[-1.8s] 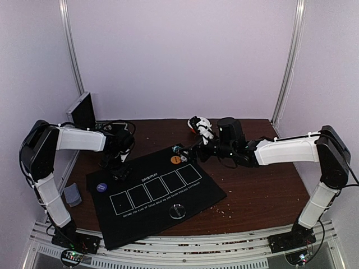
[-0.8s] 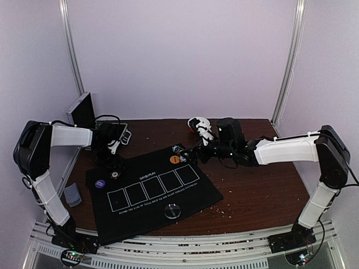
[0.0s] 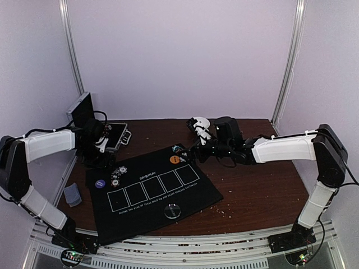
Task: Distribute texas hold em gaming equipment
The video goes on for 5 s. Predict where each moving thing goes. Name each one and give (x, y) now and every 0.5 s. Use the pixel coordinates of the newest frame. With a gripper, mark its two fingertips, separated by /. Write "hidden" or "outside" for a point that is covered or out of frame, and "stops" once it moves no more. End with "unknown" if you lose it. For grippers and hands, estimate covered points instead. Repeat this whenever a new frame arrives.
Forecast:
robot's left gripper: (99, 167)/(116, 169) (114, 189)/(116, 189) (116, 190)/(117, 190) (114, 180)/(114, 180) (100, 164)/(114, 164) (63, 182)/(80, 171) (63, 197)/(80, 186) (70, 203)/(87, 192) (74, 200)/(86, 193) (72, 195)/(83, 189) (83, 139)/(95, 138)
robot's right gripper: (178, 154)/(193, 141) (178, 154)/(191, 142) (178, 154)/(192, 142) (178, 156)/(192, 143) (183, 152)/(196, 137) (189, 157)/(200, 141) (189, 160)/(199, 144) (190, 162)/(199, 145) (192, 161)/(201, 145) (192, 161)/(201, 145) (196, 142)/(208, 133)

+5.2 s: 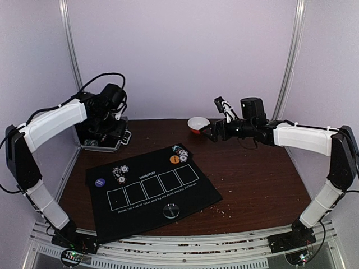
robot's left gripper: (112, 132)/(123, 136) (147, 148)/(153, 158) (151, 148)/(156, 158) (150, 147)/(155, 157) (151, 140)/(161, 162) (154, 143)/(162, 161) (154, 150)/(160, 162) (152, 153)/(157, 164) (150, 155)/(155, 166) (149, 154)/(154, 165) (147, 156)/(152, 166)
robot's right gripper: (200, 131)/(213, 126) (176, 135)/(186, 138) (161, 141)/(168, 145) (160, 145)/(160, 145) (159, 149)/(160, 149) (159, 147)/(160, 147) (160, 151)/(162, 152) (162, 152)/(166, 153) (164, 151)/(168, 152) (166, 149)/(166, 149) (168, 149)/(168, 149)

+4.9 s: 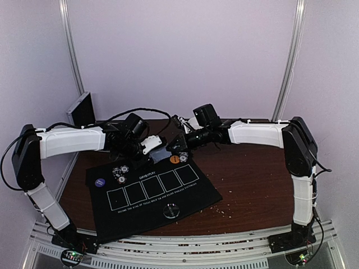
deck of blue-backed cards: (159, 155) (159, 154) (159, 153) (159, 151) (161, 150) (161, 149) (161, 148) (163, 147) (164, 147) (163, 148) (161, 150)
robot's left gripper: (147, 156)/(152, 167) (147, 156)/(153, 166) (149, 154)/(155, 164) (149, 152)/(155, 162) (150, 152)/(156, 161) (153, 150)/(159, 159) (155, 147)/(160, 158) (156, 143)/(162, 157) (156, 146)/(161, 157) (156, 148)/(160, 158) (154, 151)/(158, 161)
robot's right gripper: (168, 149)/(168, 149) (165, 146)/(166, 146) (162, 149)/(166, 149) (161, 151)/(168, 151) (161, 151)/(167, 150) (157, 149)/(162, 150) (156, 151)/(157, 151) (155, 150)/(156, 150) (156, 152)/(160, 152) (158, 149)/(164, 149) (163, 143)/(168, 142)

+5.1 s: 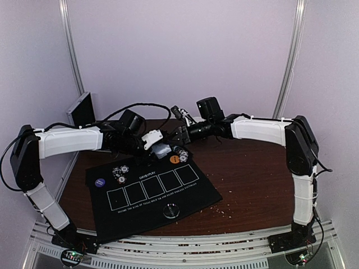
blue-backed playing card: hidden hidden hidden hidden (162, 148) (161, 149) (163, 148) (163, 150) (164, 149) (168, 144) (172, 140)
robot's right gripper: (164, 142)/(168, 141) (165, 144)/(166, 143) (163, 143)/(165, 143) (166, 144)/(166, 144) (169, 146)/(170, 146) (166, 146)/(167, 146) (169, 146)/(170, 146) (164, 147)/(166, 147) (166, 147)/(166, 147) (171, 144)/(171, 144) (174, 139)/(174, 139)

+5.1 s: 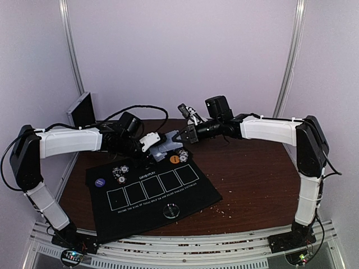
deck of blue-backed cards: (158, 152) (158, 153) (159, 154) (159, 154) (159, 154) (159, 154) (158, 154) (157, 154) (157, 155) (154, 159) (158, 159)
blue-backed playing card: (171, 141) (166, 148) (162, 152) (162, 152) (164, 151) (164, 151) (166, 150) (168, 148) (170, 152) (175, 147) (193, 140)
blue-backed playing card: hidden hidden hidden hidden (162, 152) (163, 152) (164, 151) (166, 149) (168, 153) (174, 148) (192, 141)
robot's left gripper: (152, 155)/(157, 164) (152, 156)/(157, 165) (152, 156)/(157, 165) (153, 157)/(157, 165) (153, 157)/(157, 164) (153, 158)/(156, 164) (153, 157)/(156, 164) (153, 158)/(156, 165) (153, 160)/(157, 167) (151, 164)/(155, 170) (155, 165)/(158, 170)
robot's right gripper: (173, 140)/(173, 140) (166, 147)/(166, 147) (162, 150)/(162, 150) (162, 151)/(163, 149) (166, 151)/(168, 150) (167, 151)/(169, 149) (169, 150)/(170, 149) (171, 148)/(171, 148) (174, 153)/(174, 153) (181, 147)/(181, 147) (199, 141)/(199, 141)

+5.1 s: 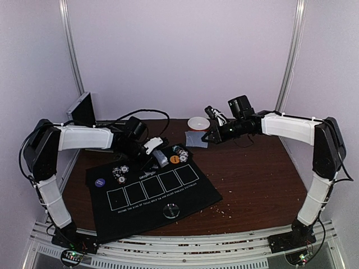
deck of blue-backed cards: (159, 159) (204, 183) (220, 212) (218, 215) stops
blue-backed playing card: (196, 139) (227, 141) (238, 155) (239, 158) (237, 158) (226, 156) (198, 168) (191, 170) (188, 168) (185, 166) (173, 146)
blue-backed playing card: (196, 140) (227, 141) (238, 156) (238, 158) (236, 158) (225, 157) (195, 169) (188, 171) (180, 167) (161, 155) (131, 160)
robot's left gripper: (158, 165)/(161, 170) (211, 195)/(212, 202) (218, 216)/(219, 224) (220, 213)/(223, 226) (221, 208)/(224, 225) (216, 171)/(221, 185) (180, 163)/(184, 170) (177, 169)/(177, 169) (171, 165)/(171, 165) (156, 158)/(156, 158) (122, 164)/(122, 164)
robot's right gripper: (203, 139)/(203, 139) (235, 141)/(235, 141) (243, 156)/(243, 156) (244, 158)/(244, 158) (243, 160)/(243, 160) (232, 158)/(232, 158) (201, 169)/(201, 169) (198, 171)/(198, 171) (192, 166)/(192, 166) (190, 169)/(190, 169) (176, 146)/(176, 146)

